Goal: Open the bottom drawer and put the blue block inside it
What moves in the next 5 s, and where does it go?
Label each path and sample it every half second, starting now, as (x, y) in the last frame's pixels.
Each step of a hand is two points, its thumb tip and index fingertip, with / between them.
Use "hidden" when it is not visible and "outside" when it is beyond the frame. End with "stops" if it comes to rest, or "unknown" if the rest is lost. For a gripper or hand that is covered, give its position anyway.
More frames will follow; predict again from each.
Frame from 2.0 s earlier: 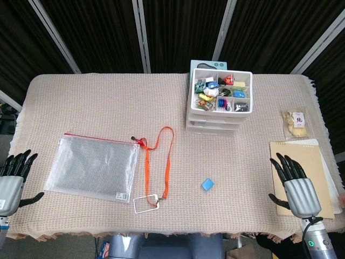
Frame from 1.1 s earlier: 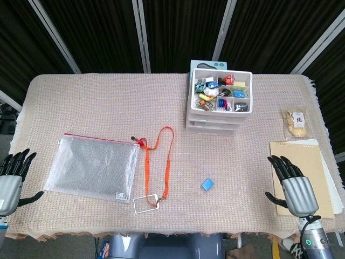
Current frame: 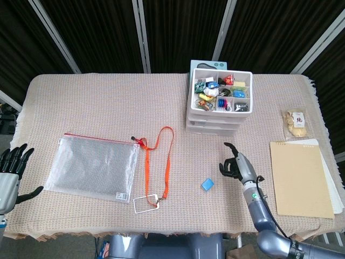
clear plastic drawer: (212, 119) (212, 119) (212, 119) (212, 119) (212, 119) (212, 119) (211, 119) (209, 122) (206, 130) (203, 137) (202, 140)
right robot hand: (220, 164)/(224, 143) (208, 155)/(213, 140) (202, 147)/(207, 136) (202, 142)/(206, 133) (201, 140)/(204, 134) (203, 138)/(205, 132) (201, 136)/(202, 132) (201, 138)/(200, 135) (197, 146)/(195, 143) (193, 155)/(192, 150) (189, 163)/(190, 156)

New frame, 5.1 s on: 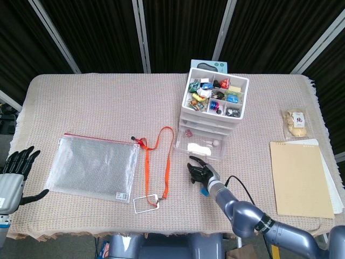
blue block: (206, 190) (206, 190) (206, 190) (206, 190) (206, 190) (206, 189) (205, 187) (205, 177) (207, 160) (214, 145) (209, 145)
right robot hand: (189, 164)/(190, 157) (183, 173)/(186, 158) (198, 195)/(200, 166) (209, 199)/(207, 175) (207, 200)/(205, 179) (206, 196)/(205, 179) (204, 193)/(203, 181) (203, 182)/(203, 172) (205, 165)/(205, 154) (212, 151)/(214, 137) (210, 155)/(212, 132)

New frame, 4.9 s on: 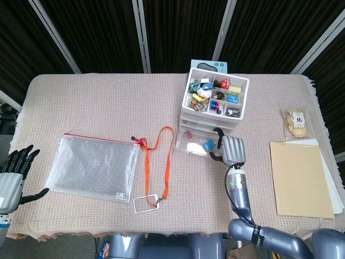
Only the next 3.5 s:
blue block: (209, 145) (209, 145) (209, 145) (209, 145) (209, 145) (210, 141) (211, 136) hidden
clear plastic drawer: (202, 141) (202, 141) (202, 141) (202, 141) (202, 141) (203, 137) (205, 127) (206, 120)
right robot hand: (211, 153)/(213, 129) (209, 162)/(205, 144) (213, 173)/(198, 167) (216, 171)/(198, 160) (217, 170)/(198, 157) (218, 165)/(199, 151) (223, 156)/(205, 140) (228, 150)/(211, 133)

